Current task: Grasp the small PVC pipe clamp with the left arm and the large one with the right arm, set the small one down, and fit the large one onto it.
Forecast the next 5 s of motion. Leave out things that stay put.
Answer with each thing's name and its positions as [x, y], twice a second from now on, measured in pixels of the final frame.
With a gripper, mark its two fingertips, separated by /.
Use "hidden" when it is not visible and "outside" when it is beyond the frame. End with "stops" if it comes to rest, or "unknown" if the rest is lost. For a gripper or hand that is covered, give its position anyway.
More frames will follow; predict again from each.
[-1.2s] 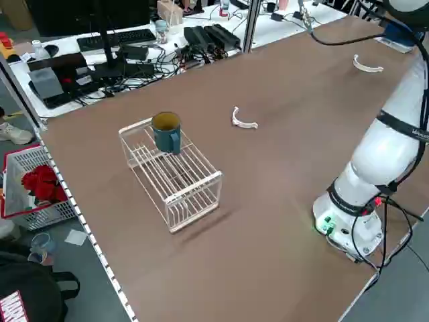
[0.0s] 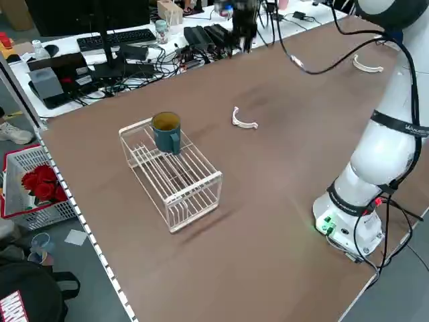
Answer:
small white pipe clamp: [244, 119] [244, 119] [244, 119] [245, 115] [247, 107] [249, 98] [273, 92] [298, 86] [323, 80] [322, 83] [322, 85]
left gripper: [234, 52]/[247, 52] [233, 79]/[246, 76] [232, 106]/[245, 101] [232, 118]/[244, 113] [235, 109]/[244, 104] [238, 100]/[243, 96] [263, 94]/[268, 91] [288, 89]/[293, 85] [314, 83]/[318, 80] [313, 86]/[318, 82] [300, 75]/[307, 71]

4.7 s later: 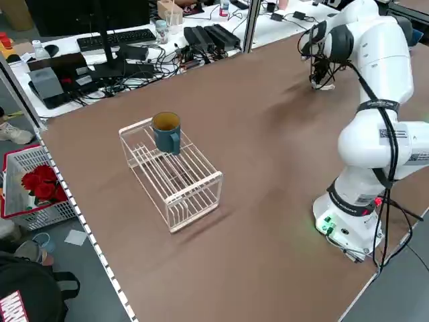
large white pipe clamp: hidden hidden hidden [331, 68] [325, 82] [323, 84] [321, 85] stops
left gripper: [313, 87]/[318, 83] [292, 67]/[299, 63] [271, 48]/[281, 42] [255, 31]/[267, 25] [249, 19]/[263, 15] outside outside outside outside outside outside
right gripper: outside outside outside [318, 67]/[322, 63] [311, 82]/[315, 78] [310, 84]/[314, 80] [309, 85]/[313, 81] [309, 85]/[313, 82] [309, 86]/[314, 82] [309, 83]/[315, 79] [311, 67]/[321, 64]

